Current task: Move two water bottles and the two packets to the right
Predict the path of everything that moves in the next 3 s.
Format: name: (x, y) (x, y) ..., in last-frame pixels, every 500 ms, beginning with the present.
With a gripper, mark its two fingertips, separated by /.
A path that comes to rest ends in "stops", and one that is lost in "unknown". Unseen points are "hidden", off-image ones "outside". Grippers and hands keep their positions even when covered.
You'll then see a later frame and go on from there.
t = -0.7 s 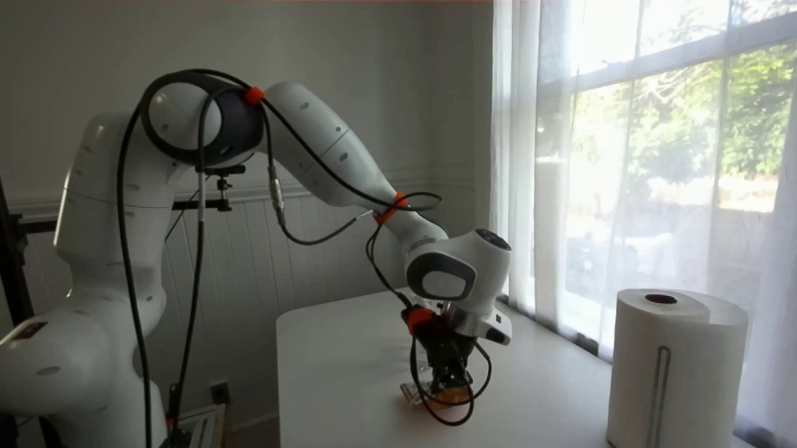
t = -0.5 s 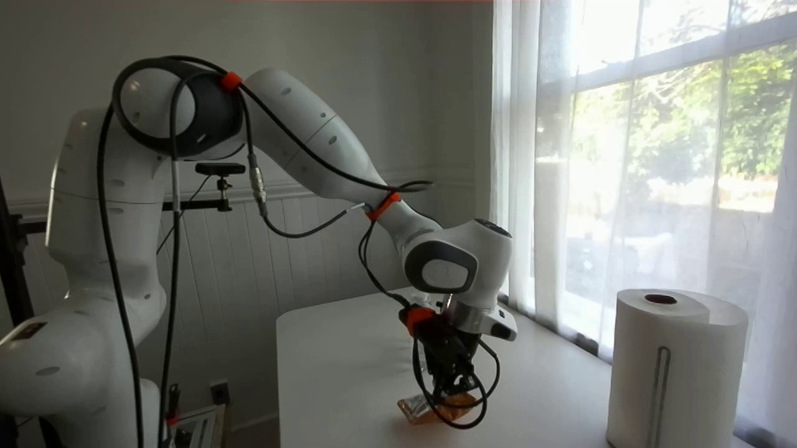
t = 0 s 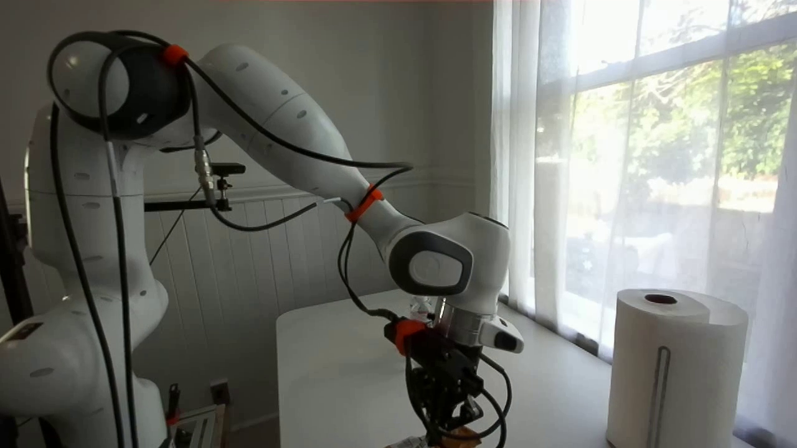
gripper: (433, 443)/(432, 442) outside outside outside outside (538, 417)/(477, 383) (572, 339)/(519, 310)

